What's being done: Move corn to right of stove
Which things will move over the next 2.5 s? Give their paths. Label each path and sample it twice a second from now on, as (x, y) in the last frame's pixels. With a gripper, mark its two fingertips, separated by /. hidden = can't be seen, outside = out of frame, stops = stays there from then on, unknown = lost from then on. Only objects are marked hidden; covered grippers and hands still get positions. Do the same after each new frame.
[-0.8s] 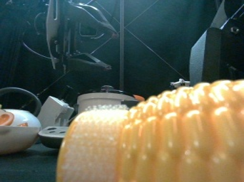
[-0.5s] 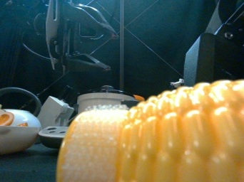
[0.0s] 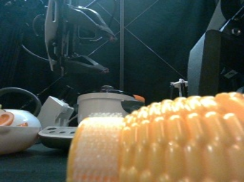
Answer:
yellow toy corn cob: (172, 142) (206, 120) (212, 128) (218, 137) (222, 138) (222, 142)
left gripper: (116, 39)/(108, 71) (114, 41)/(107, 73) (114, 26)/(109, 57) (113, 11)/(111, 42) stops
right gripper: (243, 152)/(206, 146) (226, 128)/(216, 125) (219, 134)/(216, 130) (212, 141)/(217, 136) (215, 143)/(222, 138) (205, 143)/(213, 138)

